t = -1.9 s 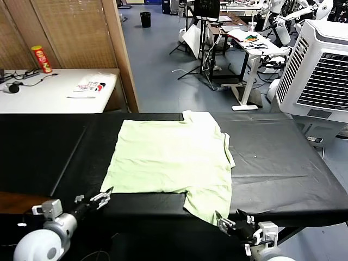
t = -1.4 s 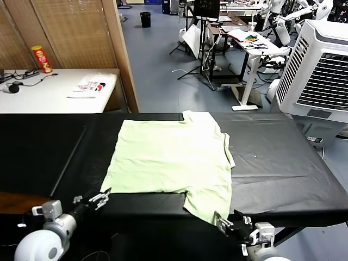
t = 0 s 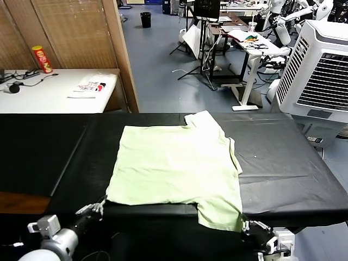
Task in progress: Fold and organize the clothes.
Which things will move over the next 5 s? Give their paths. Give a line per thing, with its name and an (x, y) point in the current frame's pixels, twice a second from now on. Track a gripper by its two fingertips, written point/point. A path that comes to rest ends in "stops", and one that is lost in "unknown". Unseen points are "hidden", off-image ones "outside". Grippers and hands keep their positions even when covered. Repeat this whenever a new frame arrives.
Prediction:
light green polo shirt: (180, 168) (181, 161) (178, 152) (178, 151) (178, 150) (178, 150) (178, 150) (178, 150) (177, 153) (179, 164) (179, 165)
robot's left gripper: (108, 197)/(109, 196) (108, 176)/(110, 175) (107, 165)/(109, 165) (112, 159)/(113, 158) (111, 157)/(112, 156) (101, 162)/(117, 159) (105, 175)/(123, 172) (111, 174)/(119, 172) (112, 178)/(113, 178) (110, 189)/(112, 189) (98, 202)/(117, 201)
robot's right gripper: (239, 201)/(237, 201) (237, 170)/(235, 170) (236, 156)/(234, 156) (232, 150)/(230, 150) (231, 149)/(227, 149) (243, 159)/(225, 163) (234, 172)/(221, 174) (229, 174)/(228, 174) (237, 180)/(235, 180) (243, 196)/(239, 197) (258, 180)/(236, 184)

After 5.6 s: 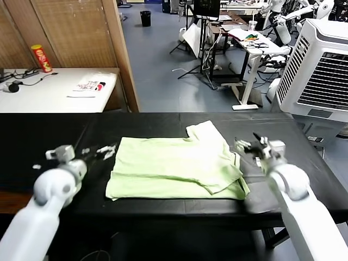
light green polo shirt: (179, 167) (179, 167) (179, 167) (179, 167) (179, 166) (179, 166) (180, 168) (180, 174) (179, 176) stops
robot's left gripper: (100, 148)/(118, 146) (115, 142)/(131, 141) (116, 141)/(132, 139) (124, 140)/(130, 139) (126, 137)/(128, 137) (122, 138)/(123, 138) (117, 145)/(119, 145) (116, 160)/(117, 160) (113, 168)/(115, 168) (112, 174)/(114, 174) (111, 180)/(113, 180)
robot's right gripper: (246, 124)/(227, 125) (225, 123)/(209, 125) (223, 127)/(208, 129) (215, 129)/(211, 130) (217, 129)/(215, 129) (221, 121)/(220, 121) (229, 133)/(227, 133) (232, 149)/(231, 150) (234, 166)/(232, 167) (233, 171)/(232, 171) (235, 171)/(233, 172)

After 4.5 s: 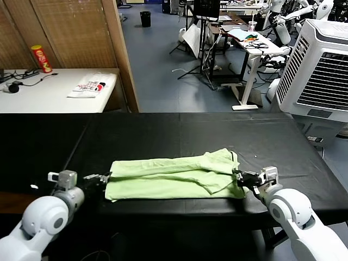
light green polo shirt: (179, 177) (179, 178) (179, 178) (179, 178) (179, 178) (179, 177) (178, 176) (176, 176) (174, 175) (171, 175) (143, 172)
robot's left gripper: (112, 174)/(114, 174) (111, 180)/(113, 180) (105, 174)/(123, 178) (109, 161)/(127, 162) (115, 166)/(128, 165) (120, 163)/(121, 163) (117, 160)/(122, 160) (103, 160)/(122, 160) (109, 176)/(126, 175) (121, 177)/(123, 177) (83, 162)/(85, 162)
robot's right gripper: (233, 171)/(232, 171) (235, 171)/(233, 172) (247, 158)/(229, 161) (236, 149)/(219, 151) (228, 152)/(218, 153) (226, 154)/(224, 154) (230, 152)/(220, 154) (240, 149)/(222, 152) (240, 149)/(221, 152) (242, 147)/(223, 150) (244, 150)/(225, 152)

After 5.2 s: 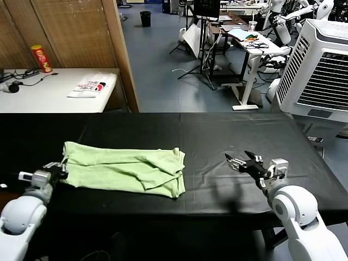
light green polo shirt: (126, 170) (144, 170) (146, 171) (148, 171) (151, 171) (151, 171) (152, 171) (153, 171) (153, 171) (153, 171) (147, 170)
robot's left gripper: (68, 158)/(70, 159) (111, 155)/(113, 156) (153, 156)/(155, 157) (163, 161)/(165, 161) (167, 161)/(180, 160) (124, 159)/(144, 159) (106, 163)/(126, 161) (115, 166)/(130, 160) (121, 166)/(132, 157) (123, 167)/(133, 157) (128, 161)/(129, 161)
robot's right gripper: (245, 152)/(225, 154) (251, 157)/(231, 158) (252, 160)/(232, 161) (248, 161)/(229, 163) (233, 159)/(214, 163) (191, 152)/(174, 159) (188, 154)/(172, 165) (193, 145)/(175, 151) (197, 141)/(178, 147) (197, 142)/(178, 148) (197, 144)/(178, 150)

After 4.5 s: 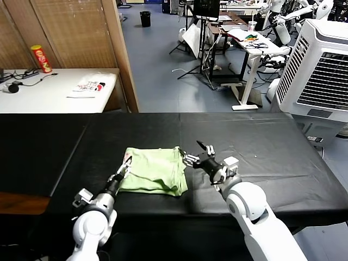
light green polo shirt: (153, 171) (147, 170) (138, 169) (119, 166) (101, 163) (119, 167) (125, 167) (125, 167) (142, 168) (162, 171) (166, 172)
robot's left gripper: (123, 167)/(133, 157) (128, 161)/(129, 161) (110, 160)/(112, 160) (58, 144)/(60, 144) (101, 143)/(103, 143) (150, 151)/(155, 151) (131, 144)/(153, 148) (119, 150)/(142, 153) (114, 153)/(137, 155) (114, 159)/(136, 161) (115, 167)/(136, 168)
robot's right gripper: (197, 142)/(178, 148) (197, 144)/(178, 150) (200, 146)/(181, 153) (198, 148)/(179, 154) (199, 156)/(180, 161) (208, 164)/(190, 169) (184, 162)/(167, 163) (161, 167)/(152, 167) (168, 169)/(167, 169) (196, 171)/(194, 172) (225, 167)/(207, 173)

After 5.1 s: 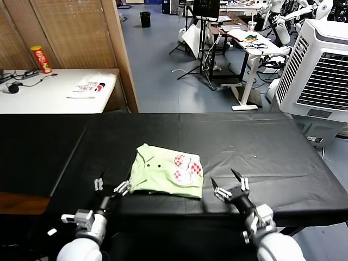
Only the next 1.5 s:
robot's left gripper: (112, 168)/(134, 169) (101, 195)/(125, 197) (92, 208)/(116, 209) (90, 209)/(114, 210)
robot's right gripper: (229, 169)/(210, 176) (251, 195)/(227, 200) (257, 215)/(232, 219) (257, 217)/(232, 221)

